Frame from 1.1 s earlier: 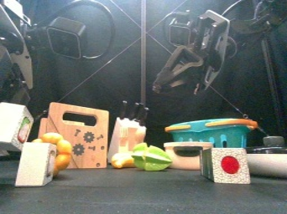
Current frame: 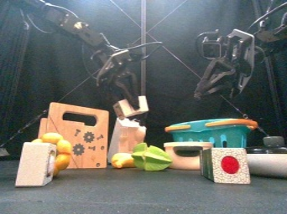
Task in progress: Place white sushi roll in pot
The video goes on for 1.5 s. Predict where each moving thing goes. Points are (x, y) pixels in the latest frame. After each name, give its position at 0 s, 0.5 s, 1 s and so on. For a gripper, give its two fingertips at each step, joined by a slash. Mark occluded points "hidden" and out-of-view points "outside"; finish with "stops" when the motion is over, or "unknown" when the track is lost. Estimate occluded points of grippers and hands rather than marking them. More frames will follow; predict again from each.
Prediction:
white sushi roll: (131, 107) (181, 126) (182, 133) hidden
robot's left gripper: (139, 106)/(147, 100) (172, 124)/(185, 119) (171, 128)/(184, 124) (172, 128)/(186, 122)
robot's right gripper: (209, 86)/(209, 96) (235, 88)/(234, 100) (237, 91)/(236, 102) (237, 91)/(236, 102)

